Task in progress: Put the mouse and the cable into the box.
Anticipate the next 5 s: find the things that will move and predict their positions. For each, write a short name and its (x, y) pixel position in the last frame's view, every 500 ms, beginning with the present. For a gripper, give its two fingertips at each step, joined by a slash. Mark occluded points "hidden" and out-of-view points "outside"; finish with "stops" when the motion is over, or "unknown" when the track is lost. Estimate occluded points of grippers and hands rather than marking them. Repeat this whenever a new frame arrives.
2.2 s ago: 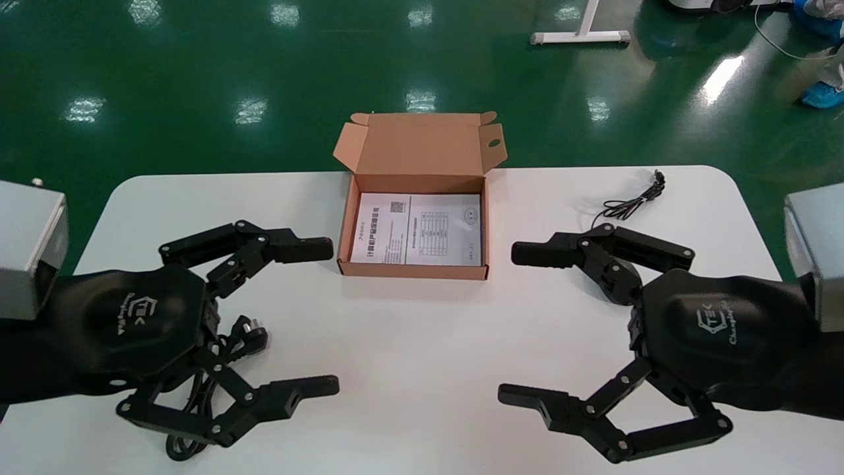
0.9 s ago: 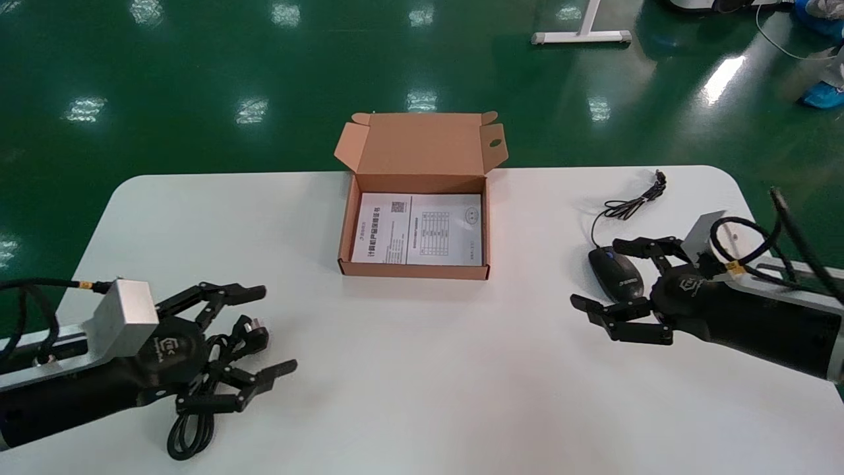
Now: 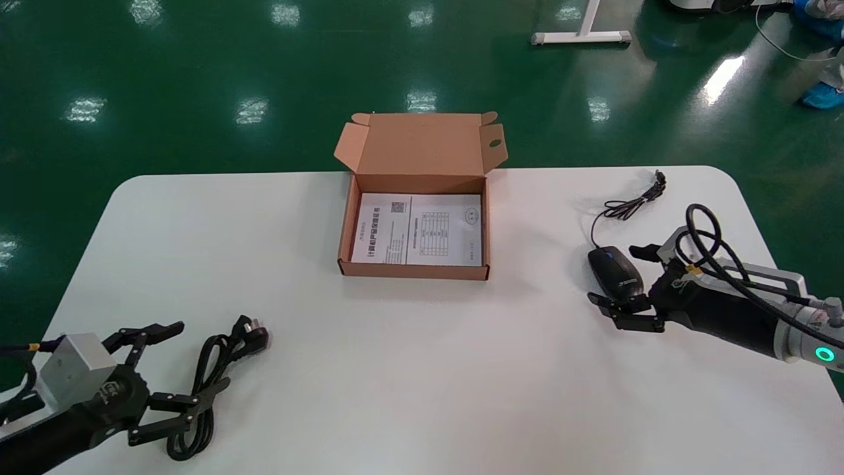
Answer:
black wired mouse: (616, 270) (616, 270) (616, 270) (616, 270) (616, 270) (613, 270) (605, 268) (607, 229) (586, 125) (525, 110) (486, 135)
black power cable: (214, 380) (214, 380) (214, 380) (214, 380) (214, 380) (213, 378) (212, 374) (216, 341) (245, 264) (282, 200) (299, 174)
robot's left gripper: (220, 387)/(188, 340) (207, 419)/(173, 374) (199, 429)/(163, 387) (201, 434)/(166, 392) (200, 442)/(166, 399) (201, 437)/(169, 398) (200, 427)/(177, 400) (195, 373)/(185, 363) (219, 266)/(214, 262) (265, 216)/(261, 212) (264, 188)/(260, 184)
robot's right gripper: (594, 288)/(627, 253) (598, 294)/(631, 261) (597, 297)/(630, 265) (597, 297)/(630, 266) (597, 297)/(630, 265) (597, 296)/(629, 266) (598, 291)/(623, 268) (601, 251)/(622, 232) (582, 134)/(608, 114) (516, 119)/(538, 92) (473, 168)/(490, 140)

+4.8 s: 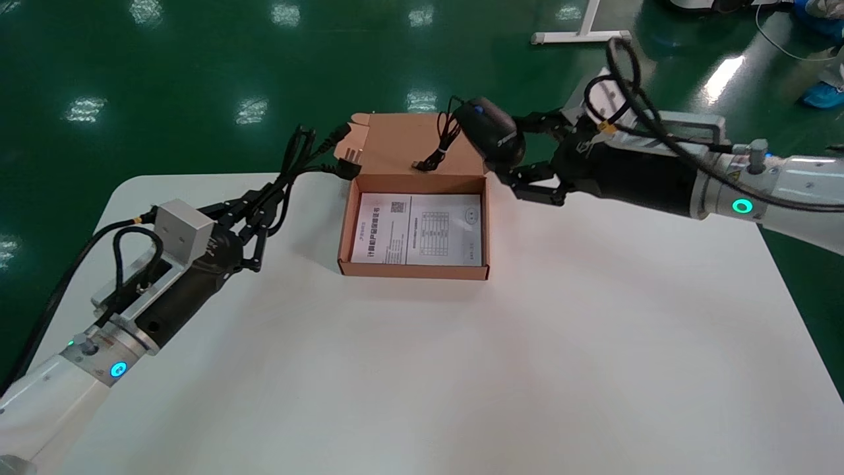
black wired mouse: (485, 132) (487, 139) (489, 145) (465, 186) (425, 250) (424, 241) (444, 220) stops
black power cable: (301, 173) (297, 175) (294, 177) (289, 179) (283, 180) (285, 192) (292, 188) (335, 155) (395, 126) (413, 149) (423, 173)
brown cardboard box: (418, 197) (418, 197) (418, 197) (418, 197) (418, 197) (418, 197) (427, 181) (427, 168) stops
robot's left gripper: (270, 194)/(265, 190) (265, 190)/(260, 186) (271, 196)/(266, 193) (276, 200)/(271, 197) (268, 201)/(263, 198) (265, 208)/(261, 205) (271, 205)/(266, 202) (318, 169)/(314, 165) (380, 142)/(377, 137) (395, 150)/(393, 145) (408, 179)/(407, 175)
robot's right gripper: (485, 160)/(504, 132) (478, 148)/(495, 118) (496, 151)/(511, 118) (484, 203)/(496, 170) (437, 263)/(446, 232) (438, 249)/(447, 221) (455, 235)/(464, 210) (455, 235)/(466, 205) (461, 234)/(476, 194) (495, 206)/(516, 159) (513, 200)/(535, 152)

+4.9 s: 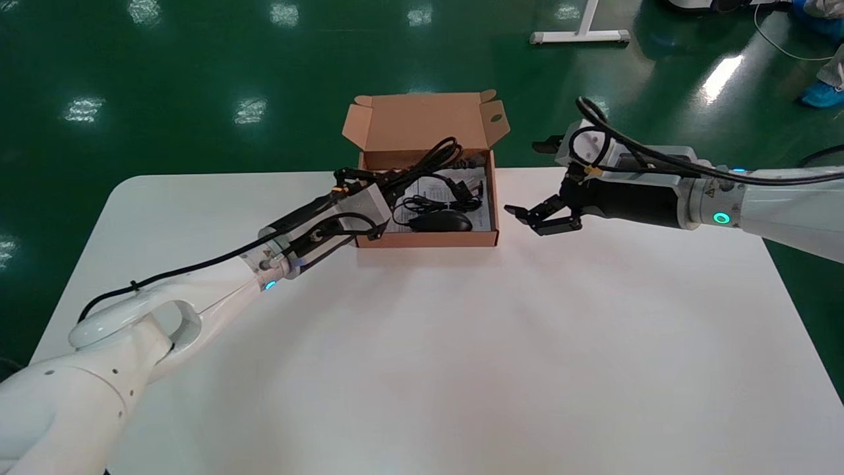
black power cable: (425, 169) (418, 189) (407, 193) stops
robot's left gripper: (406, 175)/(405, 171) (409, 183)/(406, 176) (398, 153)/(389, 136) (372, 130)/(345, 91) (344, 130)/(302, 71) (336, 198)/(304, 120) (329, 344)/(321, 240) (324, 401)/(325, 286) (325, 390)/(324, 277) stops
robot's right gripper: (512, 200)/(534, 152) (513, 198)/(535, 150) (513, 149)/(545, 105) (524, 118)/(563, 77) (534, 125)/(573, 78) (531, 187)/(562, 123) (521, 320)/(535, 225) (520, 392)/(525, 277) (520, 373)/(527, 264) (520, 368)/(528, 260) (520, 366)/(528, 259)

